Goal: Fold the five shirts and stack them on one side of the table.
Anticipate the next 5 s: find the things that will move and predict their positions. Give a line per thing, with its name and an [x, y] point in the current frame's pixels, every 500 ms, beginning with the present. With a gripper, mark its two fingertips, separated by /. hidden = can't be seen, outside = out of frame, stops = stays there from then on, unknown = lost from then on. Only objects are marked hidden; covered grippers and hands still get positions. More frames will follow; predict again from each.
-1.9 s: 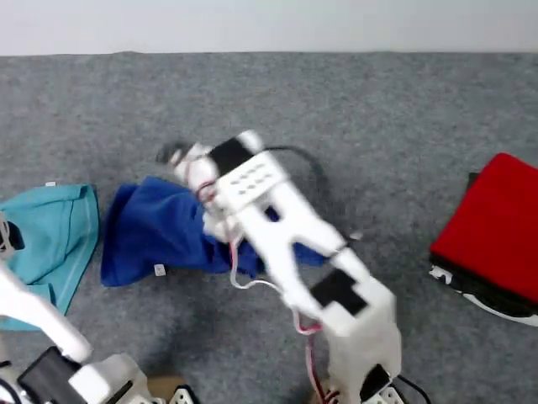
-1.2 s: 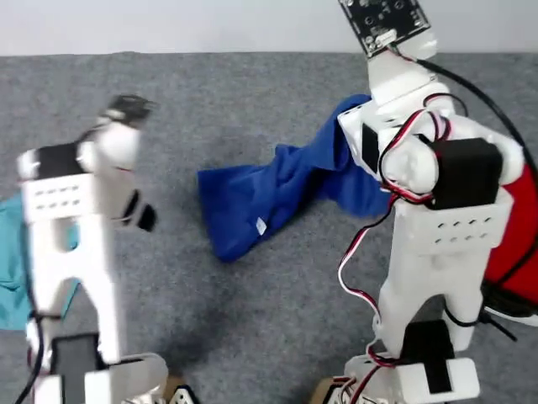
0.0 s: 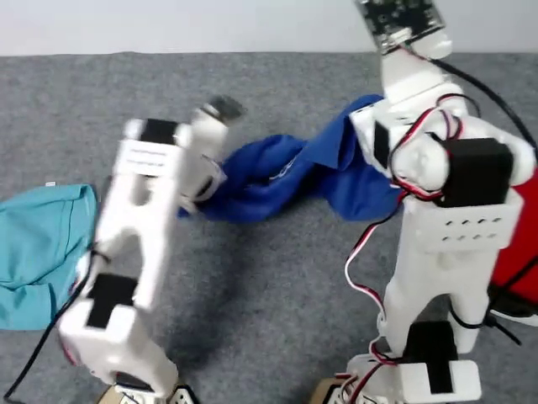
blue shirt: [293, 170] [276, 168] [288, 189] [288, 191] [288, 191] [284, 179] [269, 187] [250, 201] [250, 223] [262, 251] [266, 252]
left gripper: [197, 207]/[192, 205] [160, 156]/[154, 152] [168, 178]/[140, 162] [225, 253]/[202, 237] [233, 262]/[224, 256] [186, 194]/[180, 190] [135, 156]/[128, 154] [85, 130]/[77, 129] [97, 174]/[89, 173] [149, 266]/[143, 262] [174, 264]/[150, 252]
right gripper: [360, 120]/[363, 125] [377, 111]/[381, 117] [377, 114]/[380, 120] [374, 116]/[378, 122] [375, 116]/[378, 122] [375, 116]/[378, 122] [398, 127]/[403, 130] [426, 140]/[435, 139] [414, 159]/[422, 160] [376, 182]/[379, 188] [365, 177]/[368, 183]

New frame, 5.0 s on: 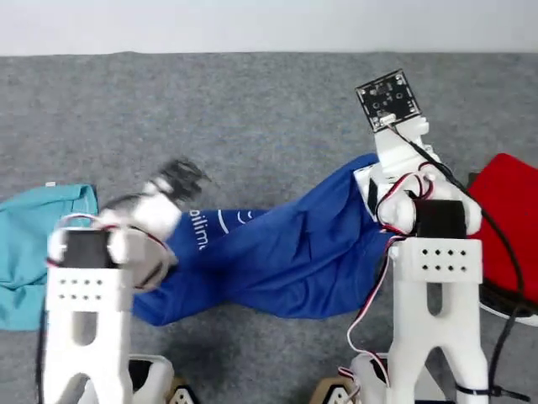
blue shirt: [266, 252] [267, 250] [267, 246] [266, 244] [266, 244] [267, 241] [265, 232] [263, 230] [268, 238] [269, 240] [269, 232]
left gripper: [174, 264]/[150, 252] [193, 273]/[172, 257] [196, 224]/[177, 209] [197, 234]/[183, 212] [195, 242]/[187, 226] [199, 242]/[191, 230] [190, 198]/[184, 193] [189, 187]/[180, 180] [187, 226]/[174, 215] [192, 240]/[182, 223] [189, 212]/[179, 201]
right gripper: [365, 177]/[368, 183] [375, 171]/[378, 177] [389, 170]/[392, 176] [394, 170]/[398, 176] [394, 170]/[398, 176] [394, 170]/[398, 176] [394, 170]/[398, 176] [389, 171]/[392, 177] [376, 172]/[379, 178] [372, 173]/[376, 179] [375, 164]/[379, 169]

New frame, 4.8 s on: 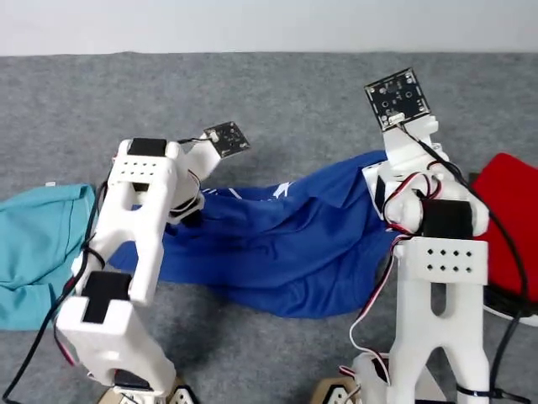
blue shirt: [269, 240] [268, 220] [268, 201] [267, 181] [297, 189] [311, 206] [313, 215] [313, 215] [310, 211] [284, 200] [252, 186]
left gripper: [193, 226]/[183, 214] [181, 192]/[173, 182] [169, 157]/[162, 149] [157, 122]/[151, 117] [146, 186]/[133, 172] [180, 224]/[167, 205] [236, 240]/[229, 220] [256, 234]/[253, 225] [232, 178]/[228, 172] [185, 152]/[180, 146] [135, 135]/[129, 130]
right gripper: [372, 173]/[376, 179] [379, 150]/[384, 153] [386, 126]/[392, 127] [393, 103]/[400, 101] [399, 97]/[407, 95] [394, 113]/[401, 112] [392, 127]/[399, 126] [395, 128]/[402, 126] [395, 128]/[402, 126] [426, 116]/[434, 114] [465, 101]/[475, 99]

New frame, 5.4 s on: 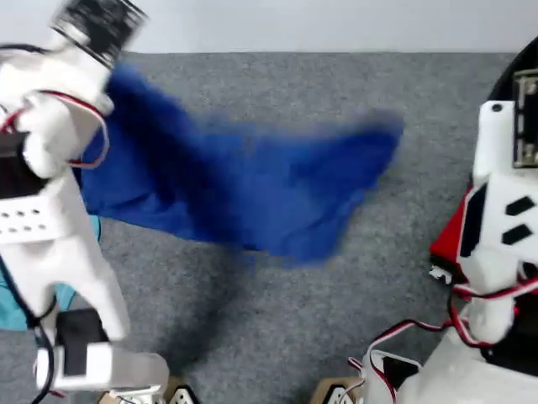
blue shirt: [227, 175] [211, 193] [194, 212] [178, 230] [179, 230] [179, 230] [180, 230] [184, 224] [188, 218] [189, 222] [188, 226]
left gripper: [94, 122]/[87, 117] [94, 160]/[88, 155] [94, 197]/[88, 193] [94, 235]/[88, 231] [96, 237]/[90, 232] [98, 238]/[92, 234] [100, 240]/[94, 236] [99, 238]/[93, 234] [98, 236]/[92, 231] [104, 234]/[98, 230] [110, 233]/[104, 229]
right gripper: [496, 88]/[507, 87] [419, 125]/[429, 129] [342, 161]/[351, 170] [266, 198]/[272, 212] [264, 199]/[270, 211] [263, 200]/[267, 210] [261, 201]/[265, 209] [267, 180]/[270, 187] [272, 160]/[275, 166] [272, 168]/[275, 178] [274, 179]/[277, 193]

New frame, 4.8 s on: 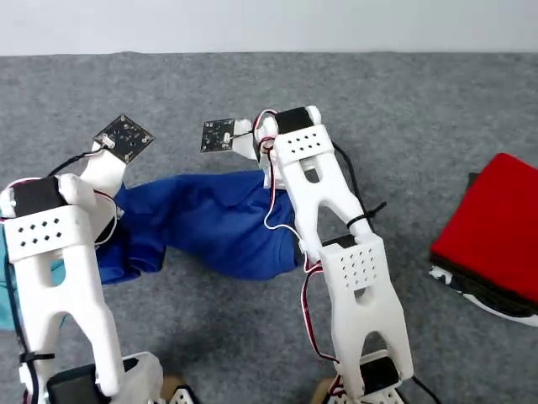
blue shirt: [188, 226] [188, 226] [188, 226] [190, 221] [196, 190] [234, 150] [244, 157] [225, 208] [245, 236] [247, 231] [247, 236]
left gripper: [110, 233]/[104, 229] [110, 233]/[104, 229] [113, 235]/[108, 231] [111, 233]/[105, 229] [95, 164]/[88, 161] [103, 116]/[95, 113] [97, 104]/[89, 101] [79, 217]/[73, 213] [101, 277]/[91, 266] [107, 279]/[92, 260] [143, 275]/[130, 253]
right gripper: [270, 182]/[273, 196] [279, 175]/[282, 189] [270, 180]/[272, 186] [274, 155]/[277, 161] [299, 115]/[303, 121] [373, 74]/[378, 76] [407, 94]/[414, 95] [352, 112]/[356, 117] [312, 152]/[316, 157] [326, 146]/[330, 151] [332, 154]/[336, 159]

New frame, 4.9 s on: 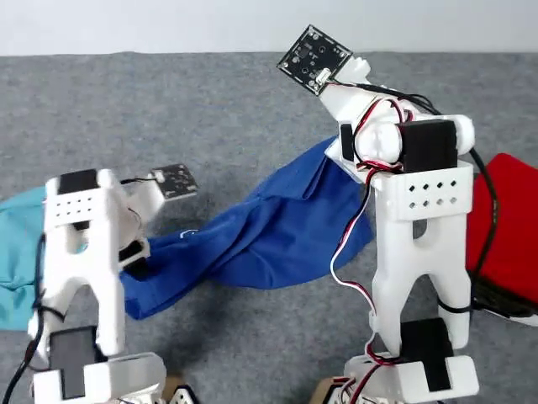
blue shirt: [249, 234] [240, 245] [234, 248] [236, 250] [244, 245] [250, 236] [256, 228] [259, 218] [259, 202] [271, 202] [272, 202]
left gripper: [141, 277]/[129, 254] [149, 269]/[137, 248] [158, 274]/[149, 246] [170, 293]/[166, 261] [172, 296]/[167, 269] [171, 285]/[163, 264] [172, 276]/[164, 258] [174, 254]/[164, 237] [169, 201]/[157, 183] [183, 215]/[170, 192] [213, 251]/[208, 222]
right gripper: [332, 151]/[336, 157] [330, 166]/[335, 171] [330, 168]/[334, 173] [341, 168]/[345, 173] [351, 155]/[355, 160] [352, 140]/[357, 145] [353, 129]/[357, 134] [359, 118]/[363, 123] [375, 110]/[379, 115] [395, 109]/[399, 114] [393, 109]/[398, 114]

